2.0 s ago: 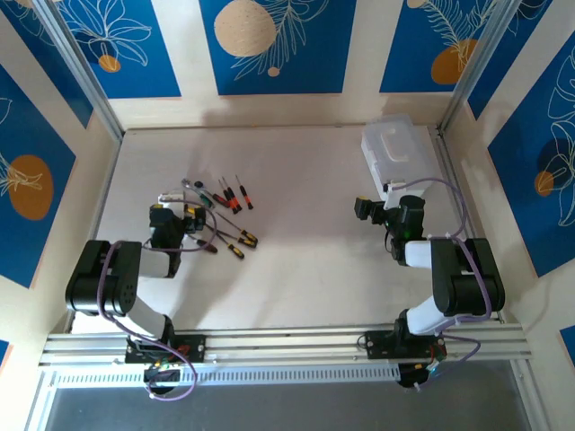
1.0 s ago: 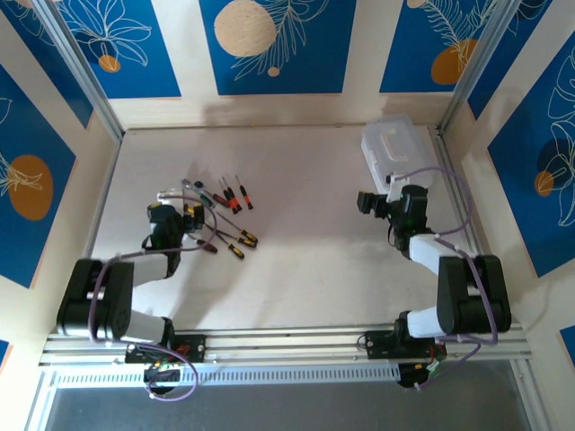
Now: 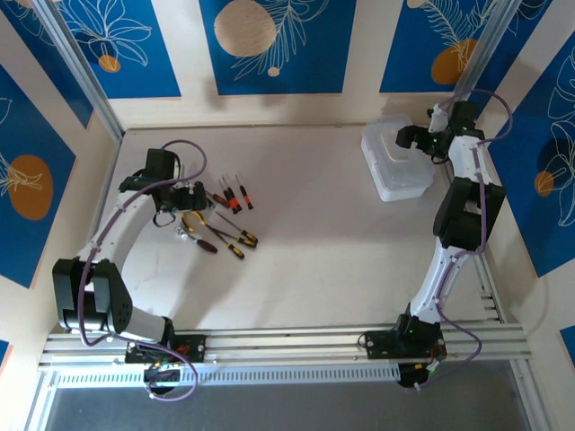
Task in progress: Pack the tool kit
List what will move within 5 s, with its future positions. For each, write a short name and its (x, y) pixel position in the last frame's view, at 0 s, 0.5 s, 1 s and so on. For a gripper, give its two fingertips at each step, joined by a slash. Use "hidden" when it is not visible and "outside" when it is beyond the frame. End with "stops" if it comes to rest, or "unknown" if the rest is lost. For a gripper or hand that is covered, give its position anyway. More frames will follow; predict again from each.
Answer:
clear plastic toolbox with white base: (397, 159) (390, 160) (370, 166) (332, 204) (321, 210) (307, 218) (311, 217) (311, 217) (308, 217) (305, 217) (299, 218)
robot's left gripper: (166, 205)/(199, 202) (170, 210)/(202, 207) (174, 209)/(206, 206) (205, 210)/(235, 211) (228, 216)/(256, 220) (234, 207)/(262, 212) (237, 208)/(266, 213) (238, 208)/(266, 213) (238, 209)/(266, 214) (244, 218)/(271, 223) (241, 219)/(269, 225)
robot's right gripper: (399, 140)/(423, 146) (391, 147)/(413, 151) (370, 159)/(390, 160) (331, 199)/(353, 201) (321, 199)/(338, 204) (323, 213)/(330, 222) (332, 219)/(343, 233) (333, 201)/(347, 214) (321, 201)/(336, 211) (312, 194)/(327, 203) (308, 194)/(324, 202)

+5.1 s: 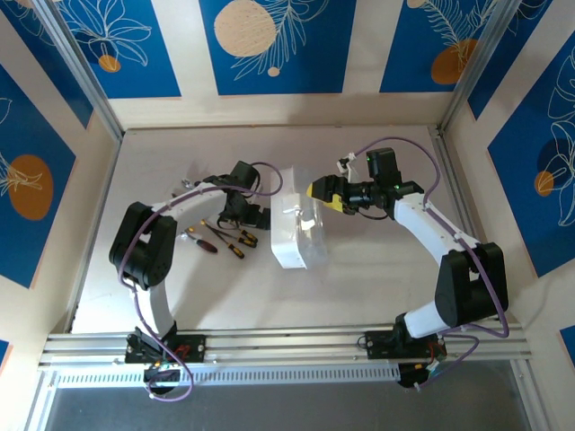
robot's left gripper: (238, 220)/(266, 225) (221, 205)/(251, 210) (266, 191)/(287, 185) (278, 205)/(299, 197) (283, 205)/(305, 197) (290, 202)/(310, 193) (300, 196)/(314, 188) (300, 197)/(312, 191) (294, 196)/(305, 195) (280, 222)/(295, 215) (266, 213)/(286, 208)
robot's right gripper: (308, 194)/(324, 203) (317, 193)/(334, 201) (307, 198)/(322, 205) (305, 197)/(318, 203) (306, 198)/(315, 203) (309, 195)/(316, 199) (313, 190)/(320, 194) (315, 191)/(323, 195) (310, 193)/(326, 200) (319, 187)/(339, 195) (317, 199)/(345, 204)

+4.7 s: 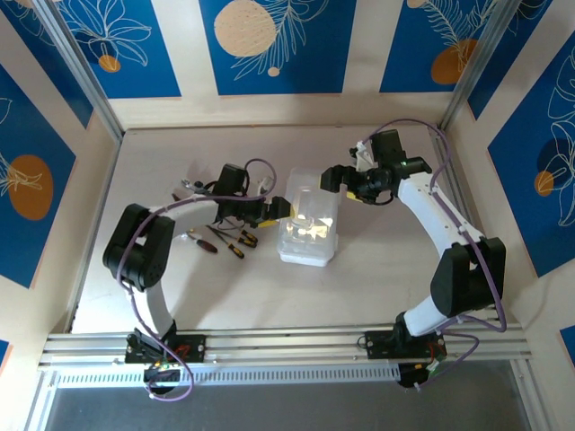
robot's left gripper: (276, 222)/(293, 215) (256, 207)/(277, 202) (251, 212)/(273, 208) (256, 211)/(277, 206) (280, 205)/(296, 200) (293, 195)/(308, 190) (300, 189)/(315, 183) (306, 184)/(322, 178) (306, 182)/(323, 176) stops
robot's right gripper: (322, 187)/(347, 195) (310, 207)/(339, 211) (311, 208)/(333, 212) (315, 203)/(335, 207) (316, 196)/(330, 201) (318, 196)/(331, 202) (326, 185)/(347, 193) (328, 190)/(356, 183) (314, 219)/(344, 203) (305, 224)/(336, 208) (306, 228)/(337, 211)

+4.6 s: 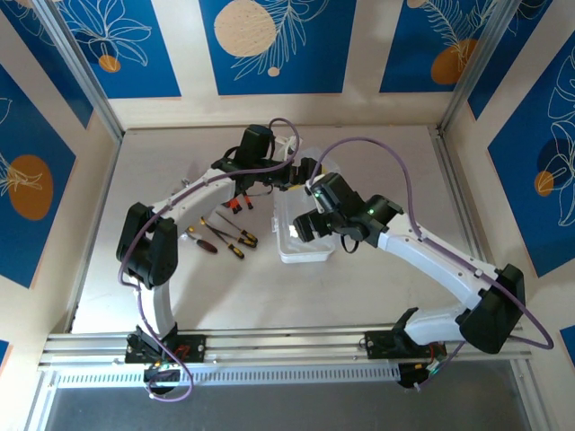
clear plastic toolbox with white base: (311, 207) (308, 206) (306, 205) (304, 205) (310, 204) (317, 202) (318, 205) (319, 209) (327, 211) stops
robot's left gripper: (308, 183)/(326, 177) (308, 182)/(326, 176) (263, 168)/(286, 166) (242, 213)/(269, 213) (249, 219)/(274, 219) (250, 219)/(276, 219) (251, 221)/(276, 222) (262, 213)/(287, 213) (268, 212)/(294, 212) (202, 205)/(231, 199) (177, 229)/(201, 220)
robot's right gripper: (305, 224)/(336, 208) (309, 226)/(337, 211) (319, 218)/(341, 207) (322, 218)/(344, 207) (328, 214)/(351, 204) (358, 212)/(380, 210) (367, 217)/(384, 218) (376, 226)/(393, 228) (366, 212)/(399, 216) (320, 215)/(351, 207) (310, 210)/(339, 202)

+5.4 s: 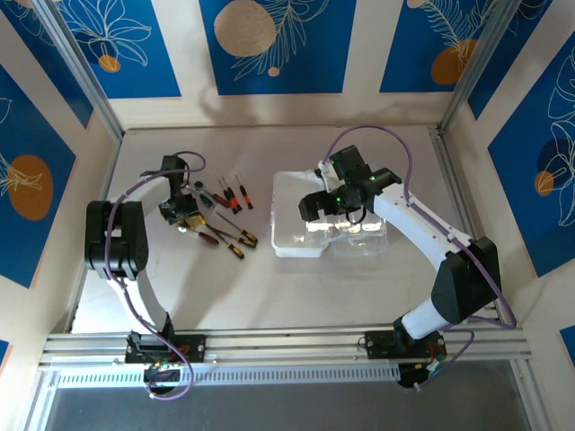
yellow-handled pliers: (187, 213) (188, 212) (188, 209) (190, 183) (252, 181) (277, 179) (282, 180) (286, 187) (296, 197) (288, 200) (287, 204)
robot's left gripper: (180, 221)/(191, 217) (182, 221)/(188, 219) (185, 219)/(186, 219) (186, 189)/(187, 189) (262, 186)/(263, 186) (274, 188)/(275, 188) (280, 191)/(281, 191) (264, 188)/(281, 191) (190, 202)/(220, 199) (181, 213)/(212, 210) (181, 213)/(212, 210)
robot's right gripper: (307, 212)/(335, 204) (302, 204)/(330, 196) (296, 198)/(325, 189) (293, 191)/(319, 182) (277, 194)/(295, 187) (283, 193)/(294, 190) (286, 191)/(293, 189) (297, 198)/(297, 197) (305, 206)/(306, 206) (295, 208)/(296, 208) (291, 212)/(292, 212)

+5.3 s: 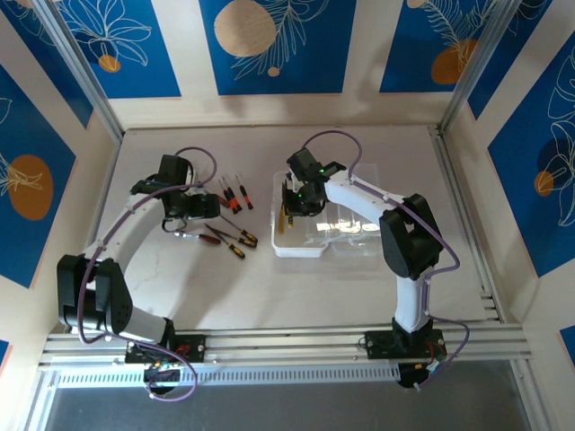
yellow-handled pliers: (286, 207) (287, 213) (292, 216) stops
green-handled ratchet: hidden hidden hidden hidden hidden hidden (199, 192) (194, 198) (198, 209) (225, 201) (252, 194)
robot's left gripper: (181, 214)/(212, 210) (181, 214)/(212, 211) (182, 216)/(213, 212) (186, 210)/(206, 207) (180, 195)/(195, 191) (185, 187)/(197, 184) (187, 183)/(193, 182) (188, 184)/(191, 183) (188, 200)/(191, 200) (201, 183)/(203, 183) (249, 171)/(251, 170)
robot's right gripper: (290, 213)/(292, 213) (285, 209)/(291, 209) (276, 206)/(296, 205) (266, 197)/(295, 189) (270, 200)/(299, 192) (270, 201)/(299, 194) (272, 201)/(300, 194) (271, 201)/(300, 194) (272, 206)/(300, 199) (266, 207)/(292, 201) (254, 205)/(276, 198)

